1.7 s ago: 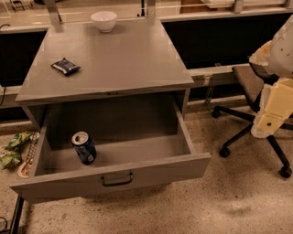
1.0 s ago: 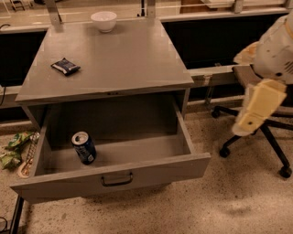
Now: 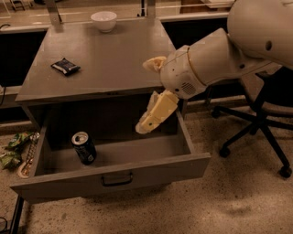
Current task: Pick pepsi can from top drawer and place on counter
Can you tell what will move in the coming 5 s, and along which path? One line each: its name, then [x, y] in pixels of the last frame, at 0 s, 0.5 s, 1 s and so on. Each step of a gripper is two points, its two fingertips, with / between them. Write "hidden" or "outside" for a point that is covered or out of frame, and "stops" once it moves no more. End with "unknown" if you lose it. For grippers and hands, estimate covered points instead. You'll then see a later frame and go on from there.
blue Pepsi can: [84, 148] [84, 148] [84, 148] [84, 148] [84, 148] [84, 148] [84, 148] [84, 148] [84, 148] [84, 146] [89, 137]
yellow-fingered robot gripper: [139, 130]/[144, 65] [135, 133]/[143, 71] [118, 141]/[130, 87] [100, 149]/[116, 101] [91, 150]/[108, 104] [81, 155]/[97, 110] [73, 159]/[92, 116] [69, 161]/[89, 121] [69, 151]/[81, 130] [69, 146]/[79, 130] [74, 135]/[84, 122]

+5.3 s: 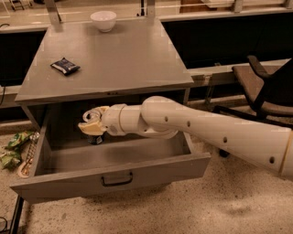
blue Pepsi can: [94, 128] [104, 112] [112, 96] [117, 87] [118, 84] [125, 58] [135, 37] [138, 30] [135, 30] [129, 36] [122, 38]
yellow-fingered robot gripper: [80, 126]/[89, 112] [92, 109]/[101, 96] [101, 92]/[110, 80] [106, 83]/[115, 69] [106, 79]/[115, 65] [111, 53]/[122, 38] [120, 29]/[131, 15] [127, 23]/[136, 10] [124, 22]/[132, 11] [117, 28]/[125, 19] [110, 31]/[119, 22]

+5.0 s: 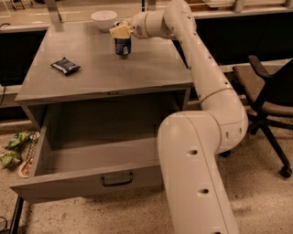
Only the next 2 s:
yellow-fingered robot gripper: [110, 31]/[119, 22] [109, 32]/[119, 22] [107, 37]/[120, 23] [113, 33]/[136, 13] [136, 8]/[158, 0]

